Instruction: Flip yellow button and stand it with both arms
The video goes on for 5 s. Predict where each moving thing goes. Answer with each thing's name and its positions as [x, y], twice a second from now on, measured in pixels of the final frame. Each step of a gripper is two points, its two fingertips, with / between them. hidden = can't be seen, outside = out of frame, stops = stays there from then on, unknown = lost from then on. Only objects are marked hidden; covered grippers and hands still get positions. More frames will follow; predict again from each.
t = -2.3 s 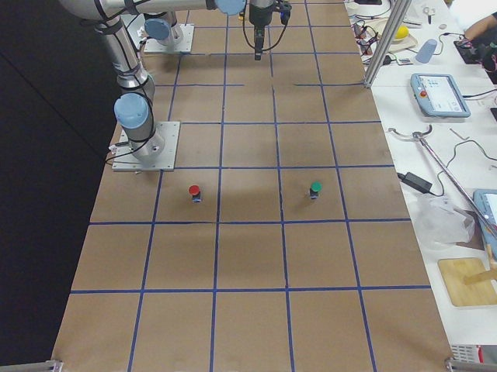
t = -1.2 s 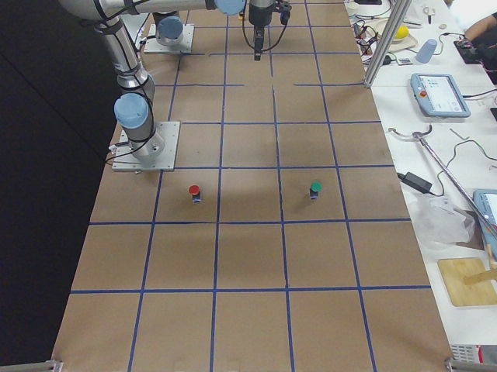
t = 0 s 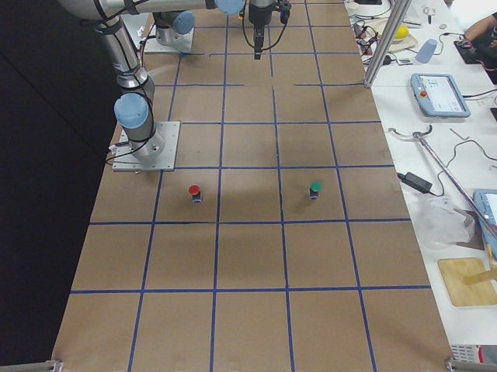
black two-finger gripper: [258, 59]/[258, 47] [258, 58]/[258, 47] [258, 58]/[258, 46] [258, 58]/[258, 46] [258, 58]/[258, 47] [259, 59]/[259, 47] [258, 57]/[258, 45] [252, 49]/[253, 38] [239, 36]/[243, 26] [236, 25]/[242, 18] [237, 21]/[244, 15]

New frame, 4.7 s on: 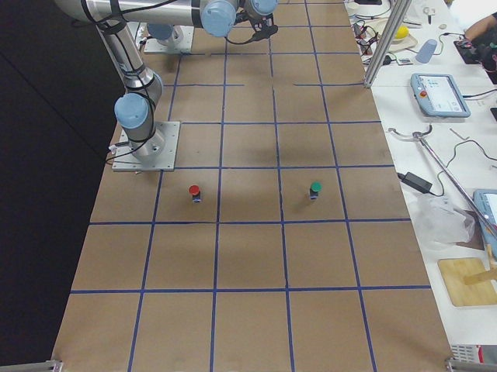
yellow push button: hidden hidden hidden hidden hidden hidden [257, 26] [257, 43] [258, 86] [260, 129] [255, 167]
black two-finger gripper: [235, 22]/[241, 16] [238, 21]/[245, 15] [241, 20]/[247, 14] [243, 17]/[247, 13] [244, 16]/[249, 13] [247, 21]/[253, 18] [250, 25]/[257, 23] [252, 43]/[261, 43] [254, 85]/[263, 85] [255, 126]/[265, 127] [251, 164]/[261, 165]

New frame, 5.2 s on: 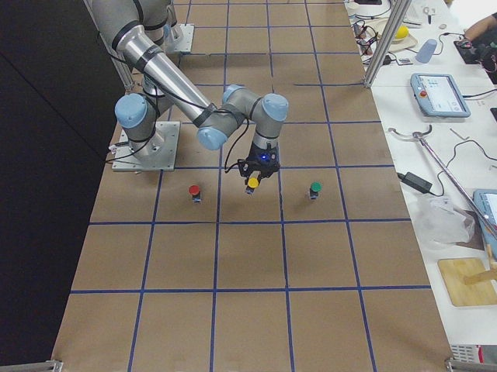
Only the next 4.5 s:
black two-finger gripper: [247, 182]/[258, 183] [248, 186]/[259, 186] [249, 188]/[262, 189] [247, 187]/[269, 187] [258, 159]/[282, 157] [263, 128]/[284, 123] [262, 100]/[279, 92] [260, 71]/[273, 60] [261, 58]/[267, 47] [261, 53]/[262, 42]

